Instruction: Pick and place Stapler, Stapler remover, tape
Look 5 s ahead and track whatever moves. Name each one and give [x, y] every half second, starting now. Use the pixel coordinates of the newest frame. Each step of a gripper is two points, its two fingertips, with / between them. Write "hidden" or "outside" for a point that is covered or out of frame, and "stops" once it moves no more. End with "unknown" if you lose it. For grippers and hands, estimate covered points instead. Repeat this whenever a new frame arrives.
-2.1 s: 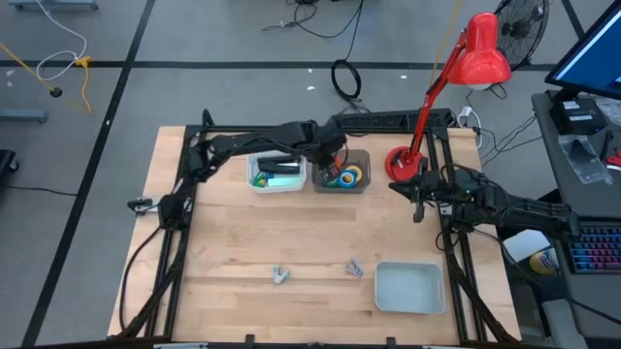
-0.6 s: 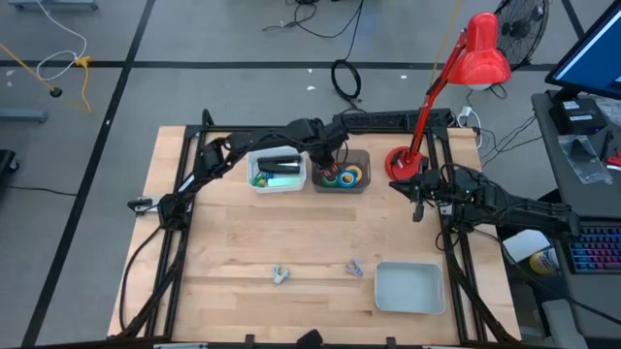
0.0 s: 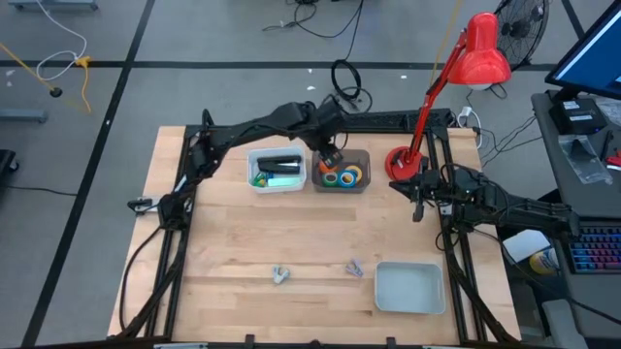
robot's left gripper: [326, 146]/[332, 154] [310, 184]/[318, 193] [286, 237]/[298, 244] [264, 269]/[276, 273] [263, 262]/[274, 267] [269, 260]/[276, 262] [269, 265]/[275, 267] [273, 269]/[279, 270] stops

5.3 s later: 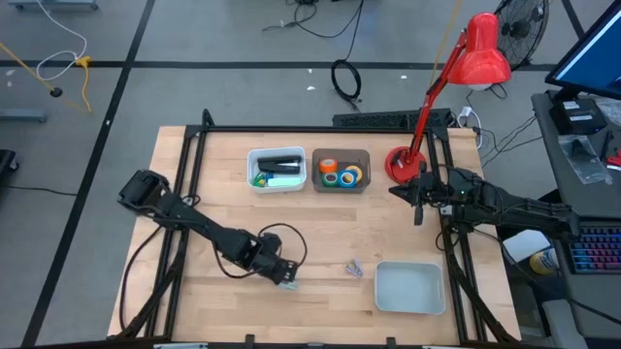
light blue staple remover: [288, 283] [290, 284] hidden hidden [292, 283] [292, 283] [292, 283] [292, 284] [292, 284] [294, 280] [301, 267]
robot's left gripper: [280, 270]/[286, 272] [283, 295]/[289, 293] [280, 290]/[286, 288] [300, 271]/[303, 277] [290, 273]/[289, 280] [293, 273]/[292, 280] [290, 274]/[289, 281] [289, 274]/[288, 281] [289, 275]/[288, 280] [289, 276]/[289, 276] [295, 265]/[295, 265]

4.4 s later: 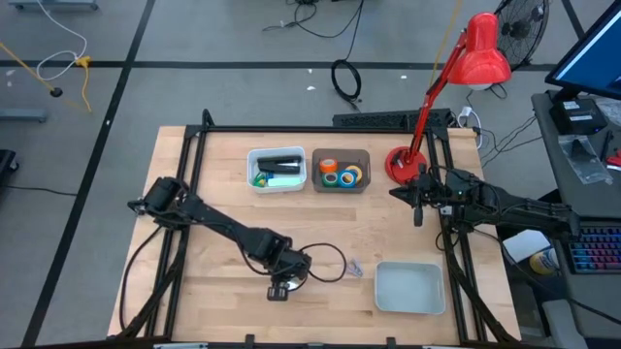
light blue staple remover: [293, 283] [299, 269] [312, 259] [332, 242] [348, 221] [358, 204] stops
robot's left gripper: [288, 278]/[288, 278] [293, 267]/[293, 267] [303, 254]/[303, 254] [333, 235]/[333, 235] [346, 221]/[346, 221] [338, 224]/[338, 224] [320, 225]/[320, 225] [302, 203]/[302, 203] [270, 175]/[270, 176] [260, 174]/[260, 175] [259, 169]/[259, 170]
robot's right gripper: [390, 192]/[390, 192] [390, 192]/[390, 192] [390, 192]/[390, 192] [390, 208]/[390, 208] [388, 211]/[387, 206] [386, 213]/[384, 206] [374, 212]/[375, 203] [360, 205]/[365, 198] [368, 208]/[375, 207] [361, 202]/[368, 201] [363, 199]/[371, 199]

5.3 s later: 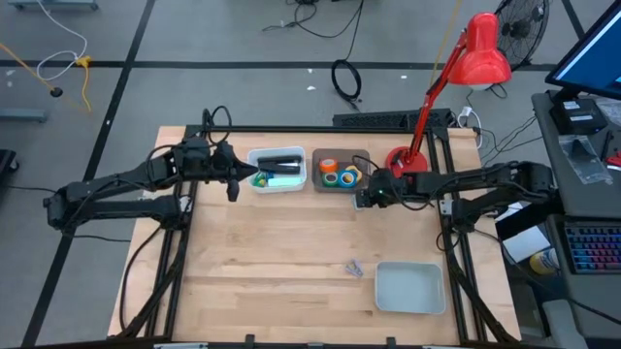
robot's right gripper: [360, 199]/[367, 199] [363, 200]/[371, 201] [360, 200]/[367, 200] [355, 201]/[359, 201] [357, 202]/[357, 202] [357, 204]/[357, 204] [365, 206]/[365, 206] [365, 204]/[365, 204] [362, 207]/[365, 204] [365, 212]/[368, 204] [361, 219]/[361, 208]

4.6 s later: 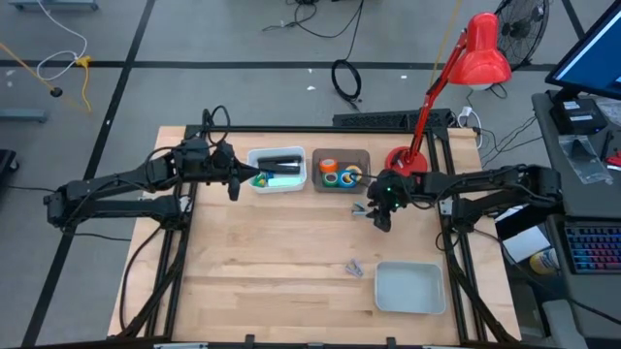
light blue staple remover: [360, 209] [359, 211] [359, 212] [358, 212] [362, 217] [371, 225] [379, 233] hidden hidden hidden hidden
robot's right gripper: [365, 215]/[367, 207] [359, 221]/[359, 210] [354, 221]/[354, 210] [354, 218]/[354, 211] [350, 220]/[350, 220] [353, 220]/[353, 220] [368, 221]/[368, 221] [398, 256]/[398, 256] [405, 270]/[405, 270] [409, 283]/[409, 283] [408, 282]/[408, 282]

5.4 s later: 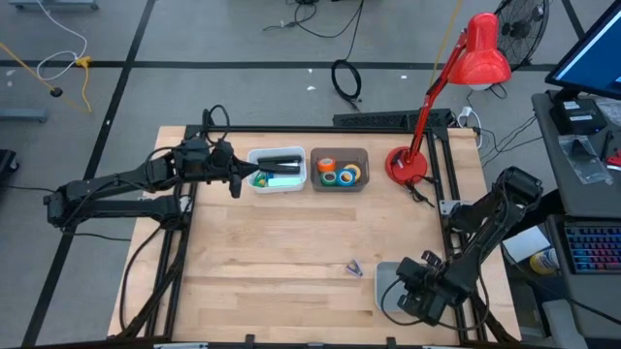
robot's right gripper: [405, 284]/[405, 284] [403, 286]/[404, 285] [401, 292]/[405, 287] [395, 281]/[396, 277] [368, 258]/[368, 253] [359, 260]/[359, 258] [356, 265]/[358, 260] [355, 261]/[358, 256] stops

